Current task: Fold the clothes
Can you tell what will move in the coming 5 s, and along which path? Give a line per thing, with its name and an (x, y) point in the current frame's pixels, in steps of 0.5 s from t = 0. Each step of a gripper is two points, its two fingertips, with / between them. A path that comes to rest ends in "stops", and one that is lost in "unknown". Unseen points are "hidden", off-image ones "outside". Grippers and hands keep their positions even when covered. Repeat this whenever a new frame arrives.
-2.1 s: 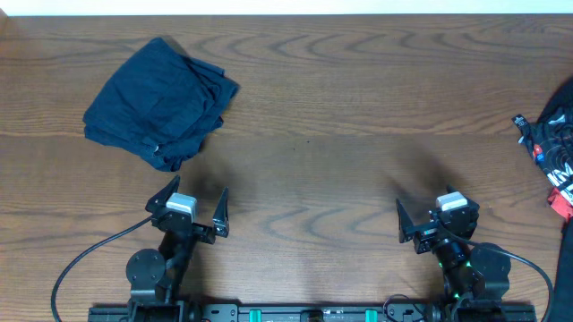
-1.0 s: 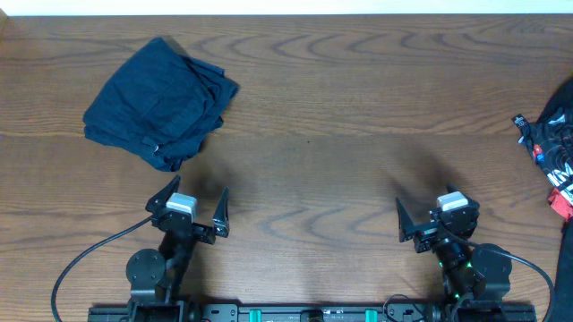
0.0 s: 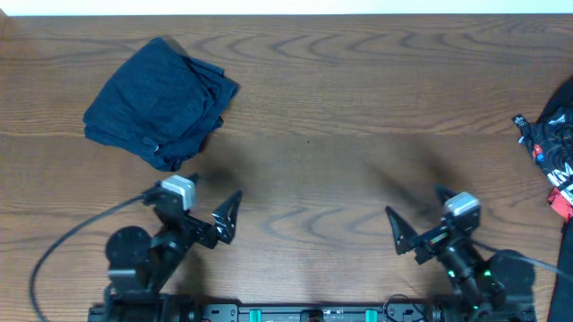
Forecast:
black jersey with orange contour lines: (557, 157) (557, 157) (557, 157) (557, 157) (557, 158) (562, 159) (466, 199) (419, 188) stops
robot's left gripper: (197, 176)/(239, 189) (178, 148)/(224, 147) (178, 127)/(224, 124) (178, 127)/(224, 124) (178, 127)/(224, 124) (178, 130)/(224, 127) (158, 146)/(209, 143) (151, 148)/(203, 145) (156, 146)/(206, 142) (159, 144)/(209, 140) (166, 142)/(214, 138)
robot's right gripper: (388, 207)/(431, 186) (395, 146)/(439, 140) (459, 82)/(501, 101) (529, 115)/(557, 140) (530, 142)/(530, 142) (526, 81)/(526, 81) (343, 106)/(344, 106) (338, 99)/(364, 100) (431, 105)/(453, 118) (419, 120)/(419, 120) (371, 102)/(371, 102)

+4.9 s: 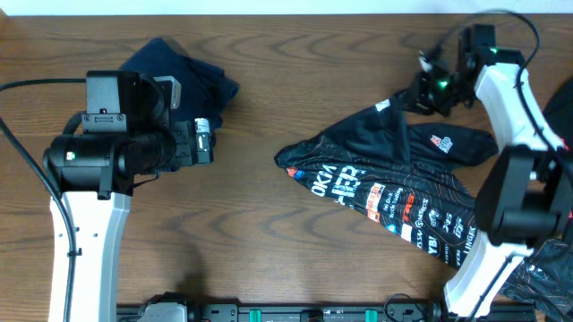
black jersey with orange contour lines: (419, 189) (415, 199) (383, 210) (383, 210) (383, 210) (358, 175) (324, 139) (321, 140) stops
robot's left gripper: (165, 142)/(213, 138) (128, 147)/(185, 142) (103, 153)/(166, 145) (164, 164)/(213, 159) (195, 160)/(240, 158) (196, 158)/(241, 156) (197, 158)/(241, 156) (194, 173)/(239, 169) (204, 237)/(240, 225) (224, 262)/(247, 248) (239, 245)/(240, 244)
robot's right gripper: (391, 103)/(391, 103) (264, 176)/(264, 176) (245, 219)/(264, 199) (359, 113)/(391, 119) (401, 120)/(432, 138) (388, 96)/(388, 96) (297, 45)/(308, 52) (403, 66)/(422, 80) (434, 108)/(460, 125) (434, 117)/(463, 134) (434, 121)/(463, 136)

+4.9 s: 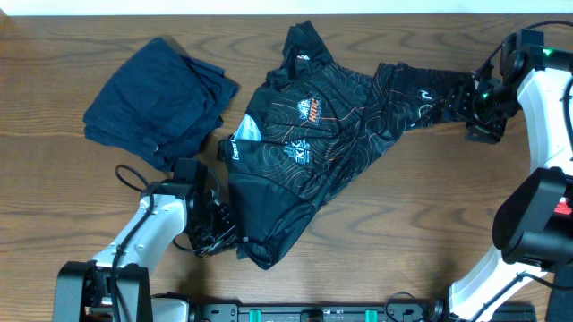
black jersey with orange contour lines: (321, 140) (312, 137) (303, 135) (296, 137) (291, 140) (287, 142) (288, 144) (292, 146) (290, 148) (292, 152) (318, 163)
robot's left gripper: (237, 244)/(241, 241) (223, 240)/(224, 239) (167, 216)/(168, 215) (143, 230)/(144, 229) (142, 229)/(143, 228) (142, 226)/(143, 225) (142, 226)/(143, 225) (141, 224)/(143, 223) (141, 223)/(143, 222) (141, 224)/(143, 223) (156, 237)/(174, 227)
robot's right gripper: (434, 120)/(463, 136) (437, 120)/(469, 135) (425, 128)/(453, 143) (406, 107)/(430, 117) (388, 133)/(411, 140) (381, 129)/(394, 136) (399, 138)/(418, 150) (397, 139)/(410, 148) (397, 137)/(410, 145) (398, 145)/(398, 145) (438, 179)/(438, 179)

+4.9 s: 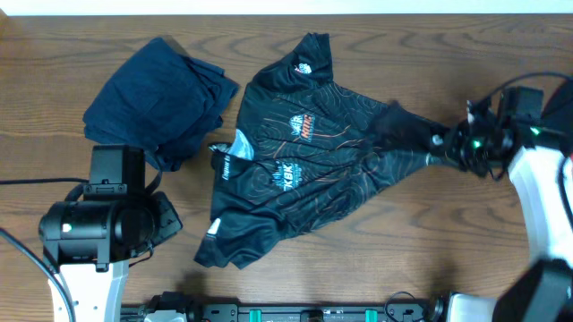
black jersey with orange contour lines: (311, 154) (349, 199) (350, 199) (350, 199) (351, 198) (350, 196) (349, 196) (349, 196) (355, 187) (369, 168) (345, 166)
robot's left gripper: (153, 231)/(166, 224) (172, 261)/(203, 243) (199, 266)/(226, 249) (203, 250)/(228, 238) (222, 231)/(223, 230) (213, 220)/(214, 219) (212, 229)/(213, 228) (212, 229)/(213, 229) (212, 230)/(213, 229) (188, 182)/(190, 181) (29, 149)/(31, 149)
robot's right gripper: (434, 156)/(434, 156) (462, 206)/(477, 218) (445, 157)/(466, 170) (436, 153)/(458, 165) (417, 147)/(439, 159) (377, 107)/(392, 112) (349, 103)/(367, 105) (358, 97)/(372, 97) (385, 84)/(385, 84) (519, 53)/(519, 53) outside

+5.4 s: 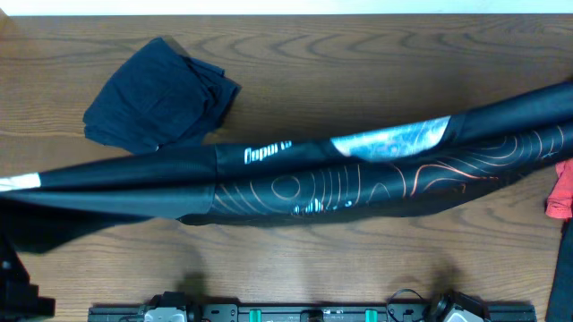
black jersey with orange contour lines: (304, 176) (349, 183) (350, 172) (351, 161) (354, 157) (362, 160) (388, 165) stops
robot's left gripper: outside (66, 72)/(68, 71) outside (118, 18)/(174, 14) (95, 84)/(158, 75) (102, 85)/(164, 75) (105, 85)/(167, 75) (135, 110)/(189, 102) (212, 125)/(252, 119) (250, 126)/(277, 121) (254, 130)/(255, 130)
robot's right gripper: outside outside (532, 11)/(544, 18) (500, 65)/(532, 88) (471, 174)/(498, 193) (468, 222)/(468, 222) (553, 180)/(571, 202) (479, 149)/(496, 165) (438, 138)/(455, 150) (436, 144)/(452, 157) (435, 146)/(452, 159)

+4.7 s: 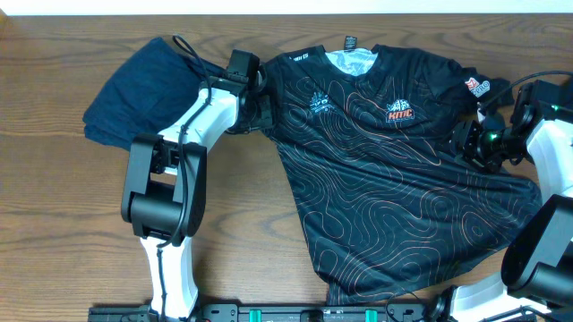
black jersey with orange contour lines: (392, 167) (389, 168) (378, 172) (369, 173) (360, 174) (371, 176) (376, 177) (376, 177) (351, 172) (349, 172) (363, 163)
robot's left gripper: (253, 123)/(271, 119) (241, 150)/(242, 150) (215, 176)/(216, 176) (206, 177)/(207, 177) (201, 173)/(212, 173) (250, 110)/(269, 112) (320, 103)/(326, 106) (298, 120)/(299, 120) (236, 128)/(237, 128) (239, 92)/(242, 92) (234, 106)/(238, 107)
robot's right gripper: (435, 146)/(452, 158) (436, 147)/(454, 159) (446, 122)/(456, 128) (466, 160)/(493, 176) (477, 196)/(486, 206) (514, 208)/(517, 212) (499, 155)/(507, 168) (471, 146)/(482, 157) (428, 129)/(442, 137) (454, 165)/(459, 170) (496, 133)/(498, 135)

